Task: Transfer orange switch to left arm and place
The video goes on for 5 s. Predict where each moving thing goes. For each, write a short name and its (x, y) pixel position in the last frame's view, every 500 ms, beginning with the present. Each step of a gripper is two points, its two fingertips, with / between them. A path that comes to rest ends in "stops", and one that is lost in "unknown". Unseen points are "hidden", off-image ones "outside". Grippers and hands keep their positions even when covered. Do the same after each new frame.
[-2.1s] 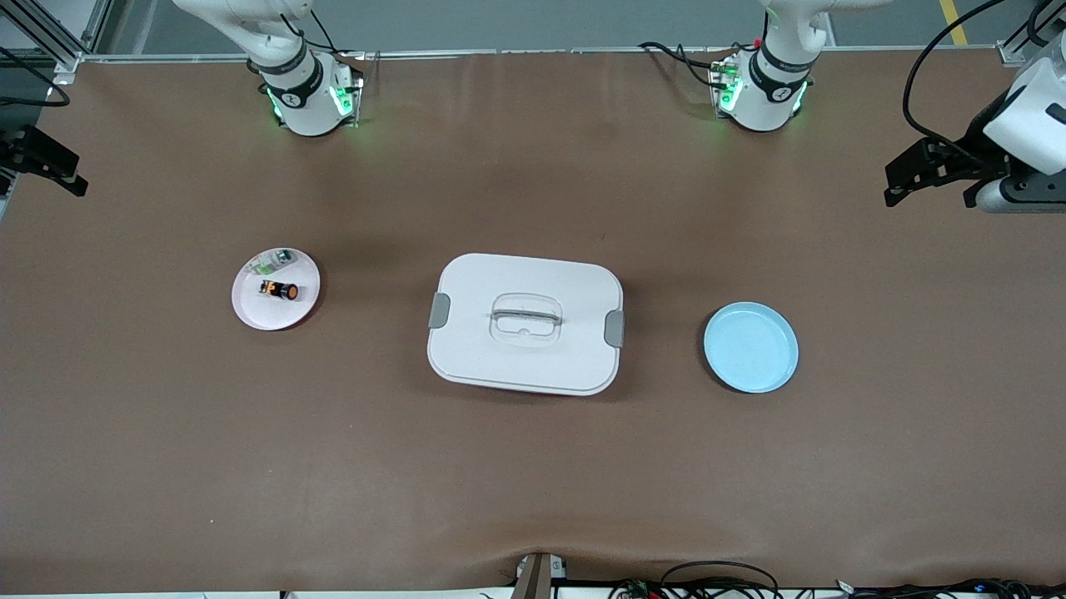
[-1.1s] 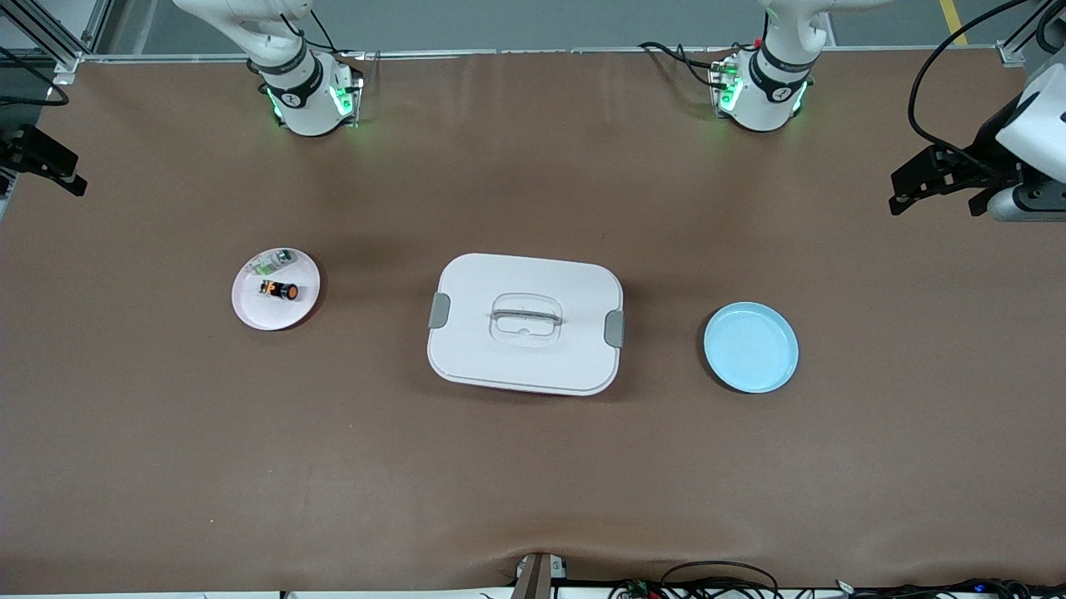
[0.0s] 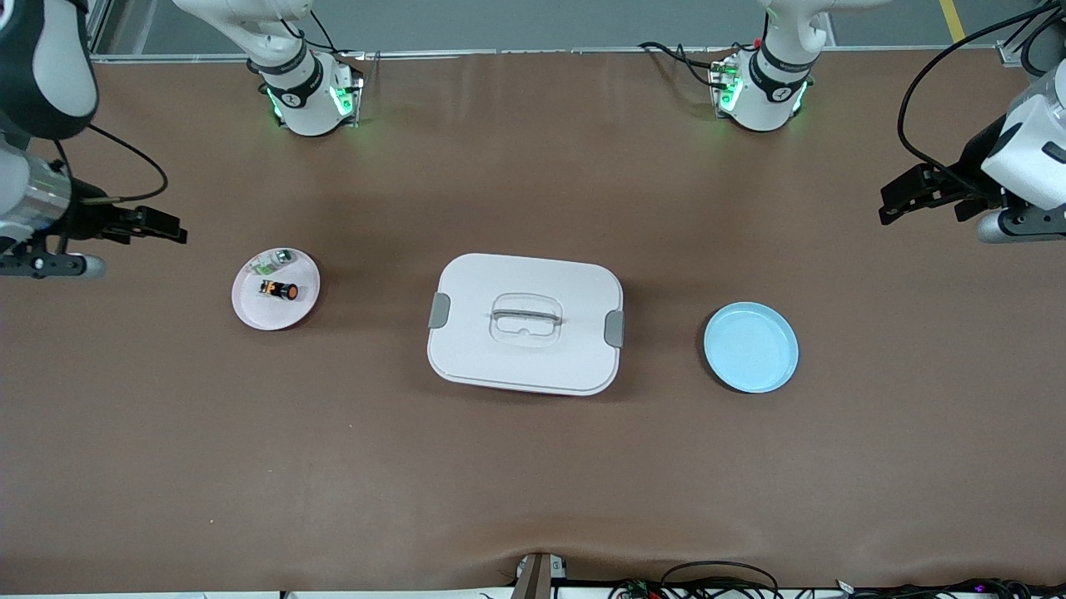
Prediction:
robot's left gripper: (884, 219)/(954, 216) (880, 222)/(949, 219) (869, 234)/(939, 231) (866, 240)/(936, 237) (861, 248)/(929, 245) (849, 266)/(915, 265) (849, 274)/(915, 272) (847, 283)/(913, 281) (845, 285)/(910, 283) (844, 285)/(909, 283) (825, 272)/(891, 274)
robot's right gripper: (129, 238)/(182, 237) (179, 258)/(224, 259) (207, 268)/(248, 274) (223, 283)/(262, 291) (248, 288)/(286, 296) (256, 280)/(294, 287) (252, 281)/(290, 288) (254, 285)/(291, 292) (255, 287)/(292, 294) (262, 289)/(290, 294) (265, 284)/(293, 289)

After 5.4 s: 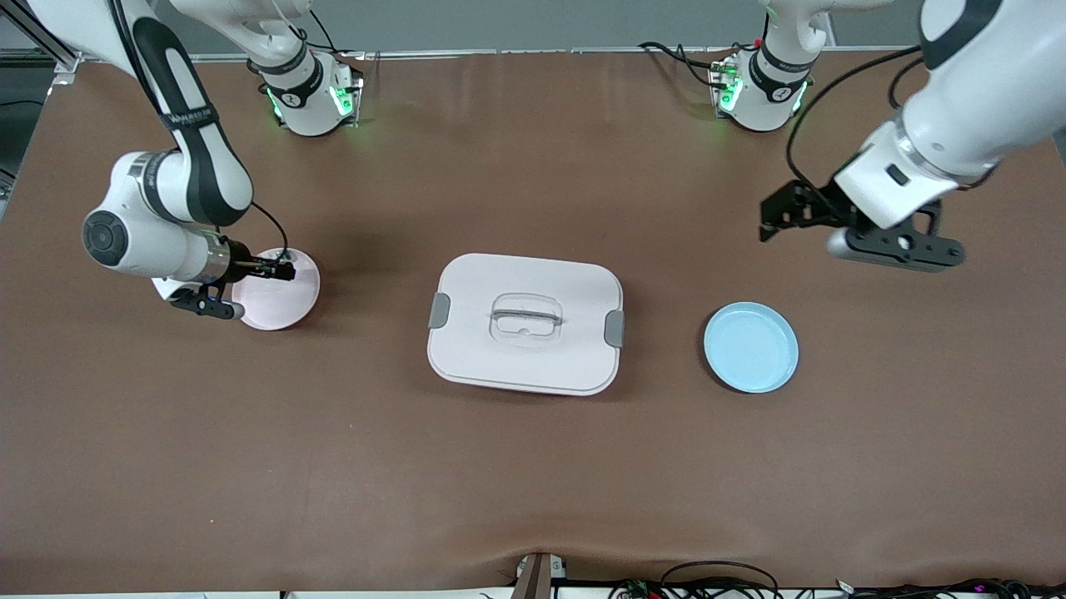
orange and black switch: (278, 270) (361, 245) (444, 221) (511, 214) (565, 220) (570, 225) (572, 226) (573, 227) (583, 233) (622, 257) (664, 282)
robot's left gripper: (762, 236)/(824, 247) (686, 199)/(742, 219) (616, 190)/(668, 215) (574, 195)/(621, 214) (570, 201)/(610, 215) (576, 214)/(614, 230) (572, 226)/(608, 241) (563, 231)/(591, 242) (565, 234)/(585, 242) (582, 246)/(603, 254) (657, 277)/(680, 284)
robot's right gripper: (260, 266)/(290, 273) (299, 233)/(331, 249) (419, 191)/(448, 216) (520, 205)/(540, 238) (571, 214)/(586, 251) (576, 218)/(591, 255) (577, 218)/(592, 255) (578, 218)/(592, 255) (578, 220)/(592, 257) (573, 214)/(592, 262) (563, 216)/(585, 263)

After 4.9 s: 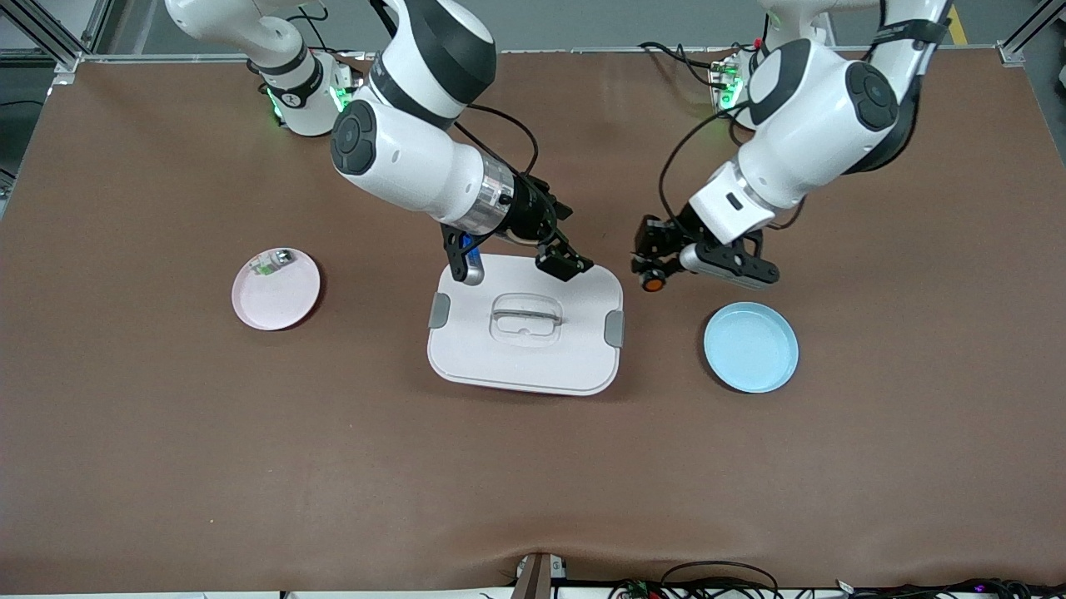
orange and black switch: (653, 276) (706, 304) (759, 332) (764, 344) (751, 349) stops
robot's left gripper: (634, 269)/(657, 276) (724, 307)/(747, 319) (763, 326)/(782, 342) (754, 328)/(768, 345) (746, 335)/(757, 353) (745, 338)/(761, 364) (766, 349)/(800, 384) (789, 337)/(840, 367) (824, 302)/(887, 323) (866, 293)/(934, 306) (911, 261)/(990, 271)
robot's right gripper: (569, 216)/(589, 265) (491, 207)/(527, 246) (355, 211)/(400, 231) (245, 227)/(298, 233) (170, 227)/(227, 229) (104, 221)/(163, 223) (37, 218)/(104, 220) (27, 218)/(95, 220) stops

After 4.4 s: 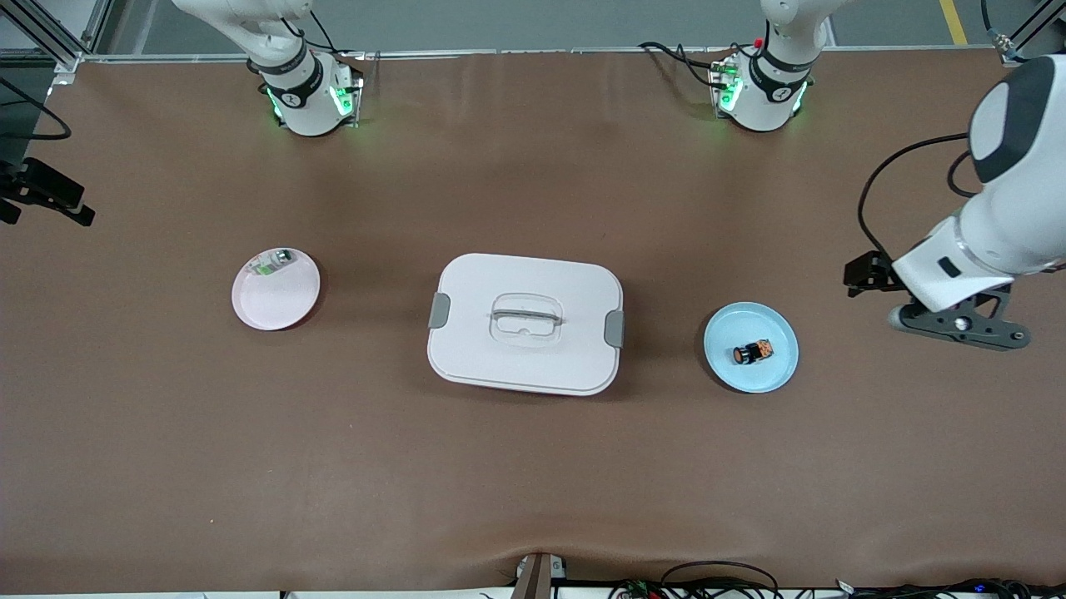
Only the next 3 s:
robot's left gripper: (852, 291)/(919, 305) (905, 273)/(983, 283) (917, 239)/(995, 244) (909, 208)/(986, 205) (892, 191)/(965, 191) (891, 166)/(963, 165) unknown

